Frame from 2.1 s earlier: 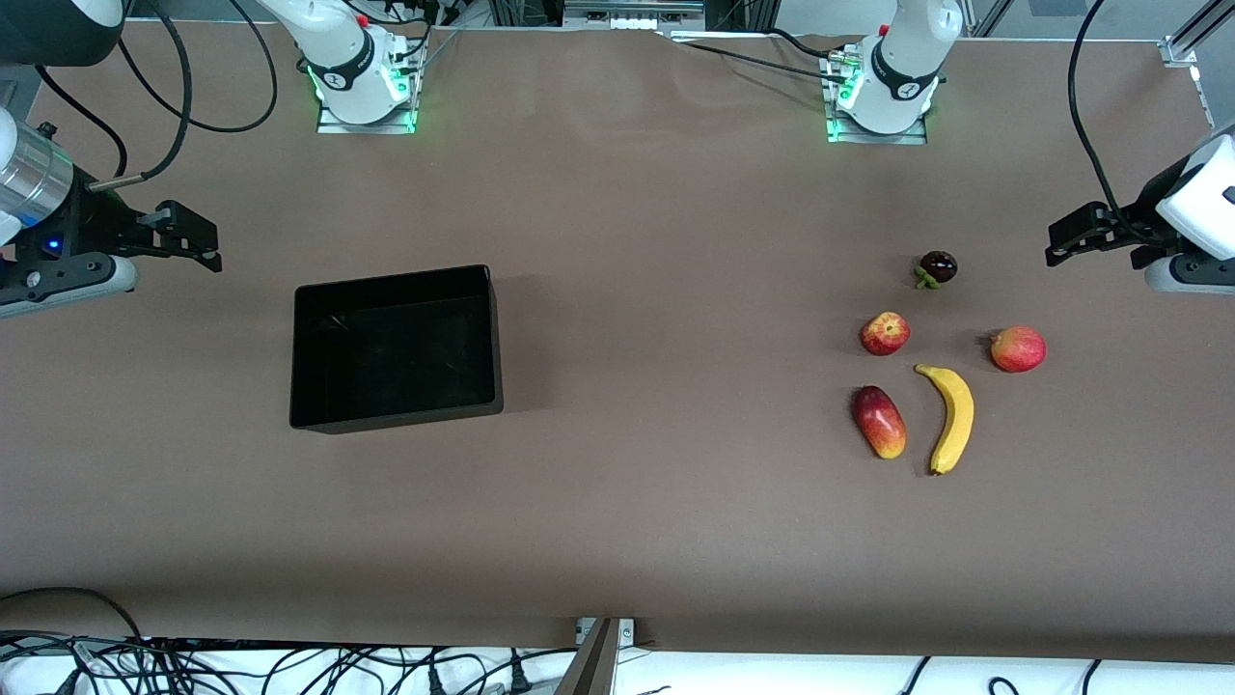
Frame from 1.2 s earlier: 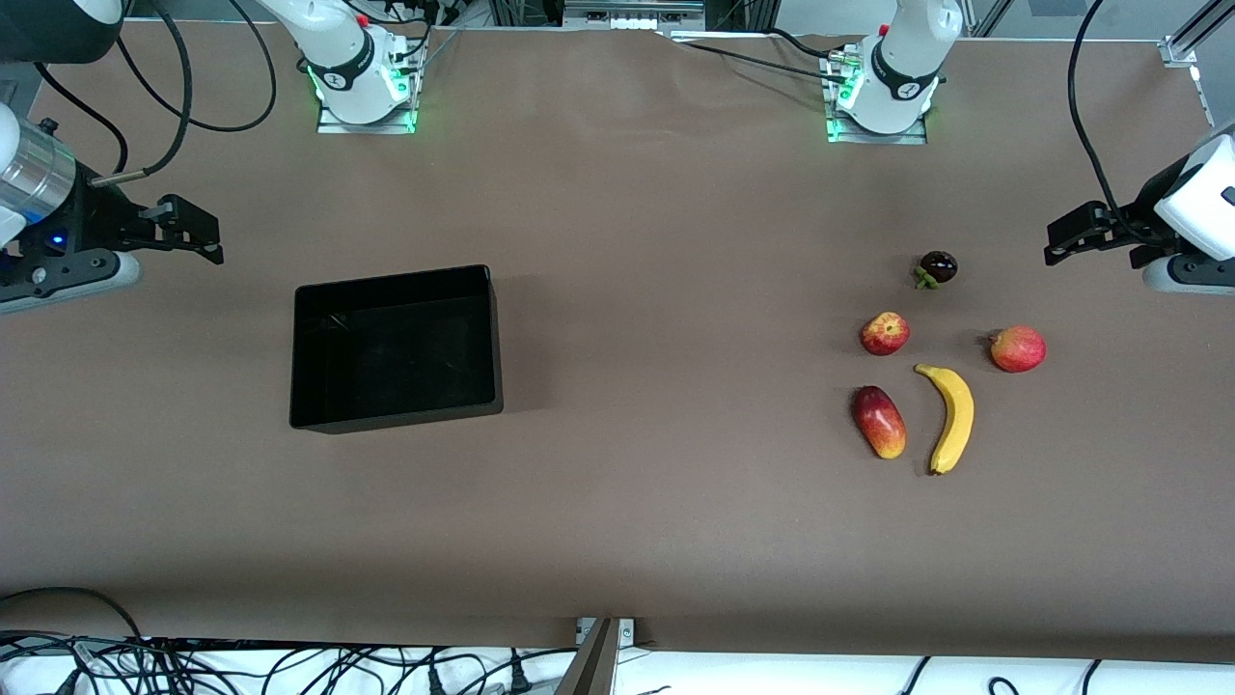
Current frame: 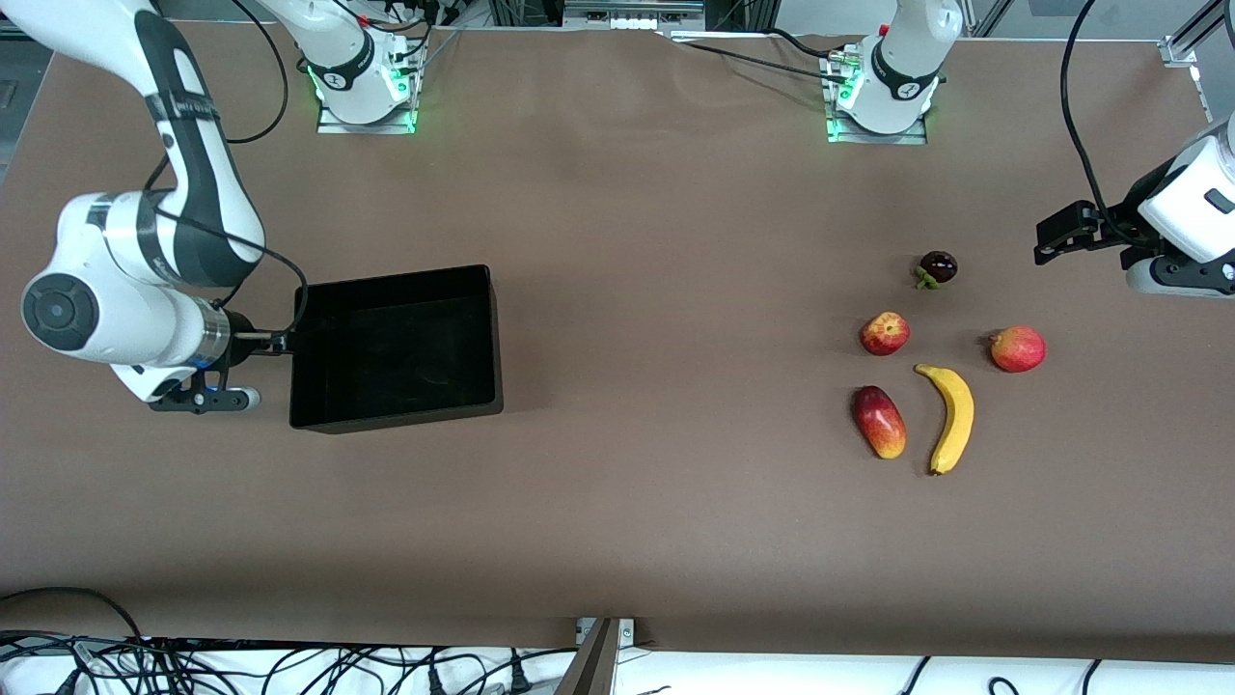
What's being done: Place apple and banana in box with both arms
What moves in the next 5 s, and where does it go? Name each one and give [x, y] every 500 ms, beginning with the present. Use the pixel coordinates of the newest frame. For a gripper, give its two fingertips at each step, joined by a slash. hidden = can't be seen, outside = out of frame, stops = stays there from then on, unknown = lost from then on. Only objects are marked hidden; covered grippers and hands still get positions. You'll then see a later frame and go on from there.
black box: [396, 349] [396, 349] [396, 349] [397, 373] [509, 351] [646, 340] [711, 344] [730, 349] [750, 353] stops
robot's left gripper: [1040, 257]/[1119, 262] [1040, 257]/[1120, 261] [1041, 257]/[1120, 261] [1041, 257]/[1121, 261] [1042, 257]/[1122, 261] [1045, 257]/[1125, 261] [1049, 259]/[1128, 262] [1040, 261]/[1117, 264] [1018, 283]/[1091, 286] [1017, 308]/[1087, 311] [987, 334]/[1053, 344]
robot's right gripper: [246, 349]/[303, 350] [266, 352]/[319, 353] [290, 352]/[310, 352] [293, 367]/[296, 367] [390, 351]/[393, 350] [544, 331]/[547, 331] [632, 325]/[635, 324] [650, 329]/[653, 329] [645, 334]/[663, 334] [547, 347]/[604, 343] [338, 349]/[403, 343]

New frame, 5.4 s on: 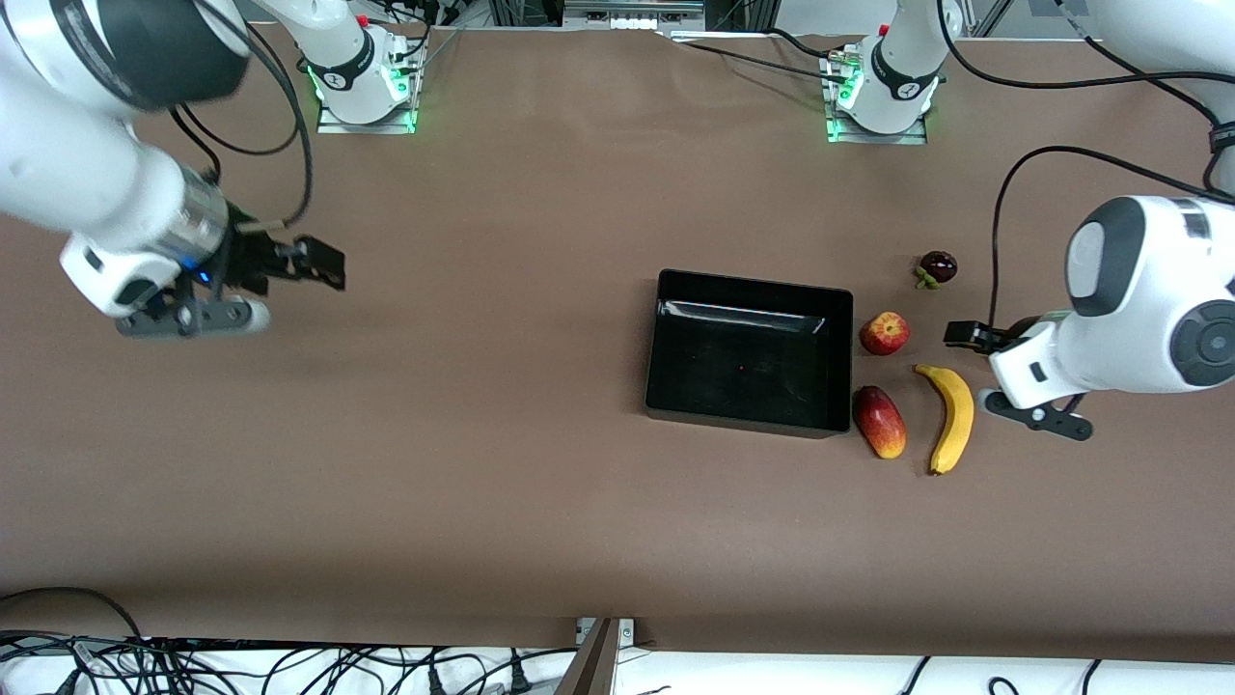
red-yellow apple: [886, 334] [886, 334] [886, 334] [886, 334] [884, 336] [884, 337] [907, 336] [877, 333] [825, 330] [803, 330] [792, 329]
robot's left gripper: [951, 340]/[1012, 359] [945, 336]/[990, 374] [910, 321]/[950, 360] [890, 319]/[929, 358] [880, 315]/[915, 353] [876, 316]/[905, 351] [894, 323]/[917, 350] [909, 311]/[936, 339] [809, 316]/[840, 337] [790, 317]/[819, 335] [775, 315]/[813, 338]
robot's right gripper: [267, 291]/[338, 287] [203, 246]/[276, 242] [189, 246]/[265, 243] [172, 249]/[249, 247] stops

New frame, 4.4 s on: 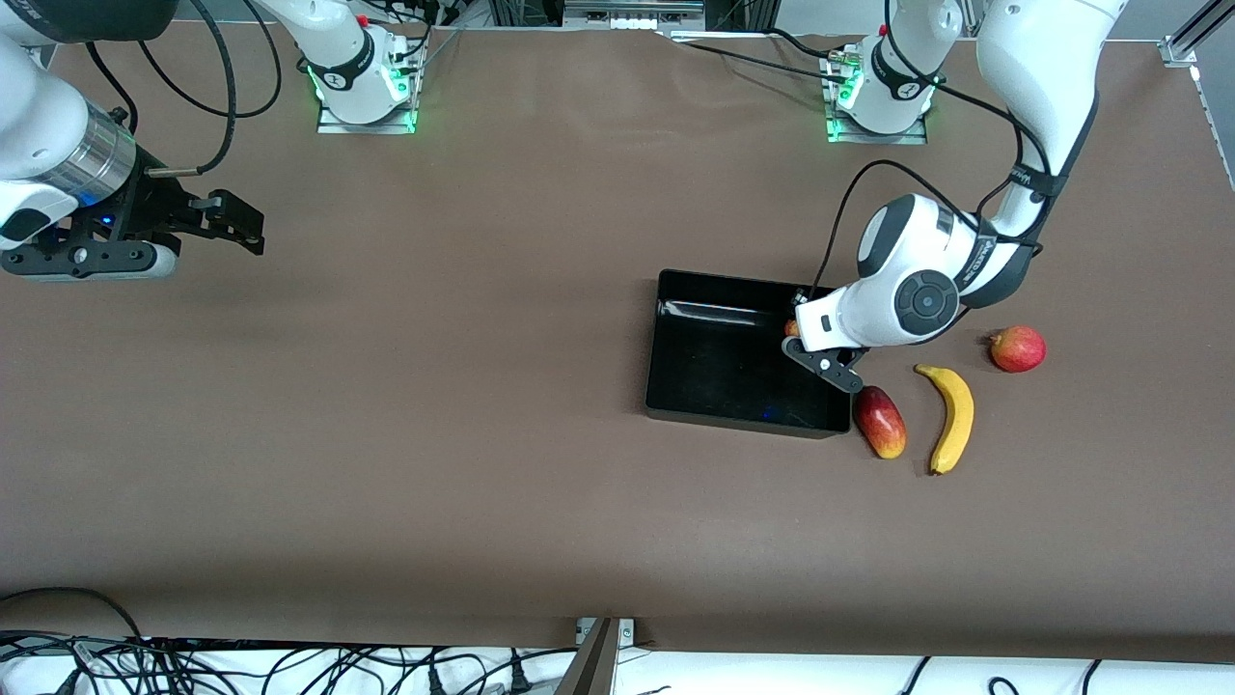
yellow banana: [951, 415] [951, 415] [951, 415] [951, 415] [951, 415] [951, 413] [935, 404] [837, 360] [749, 325] [731, 344] [729, 355]
robot's left gripper: [794, 316]/[823, 334] [777, 317]/[810, 336] [802, 302]/[849, 329] [950, 360]/[1008, 379] [946, 412]/[999, 426] [941, 414]/[973, 423] [951, 409]/[969, 415] [843, 339]/[863, 350] [749, 327]/[766, 337] [727, 341]/[744, 352] [725, 338]/[773, 365]

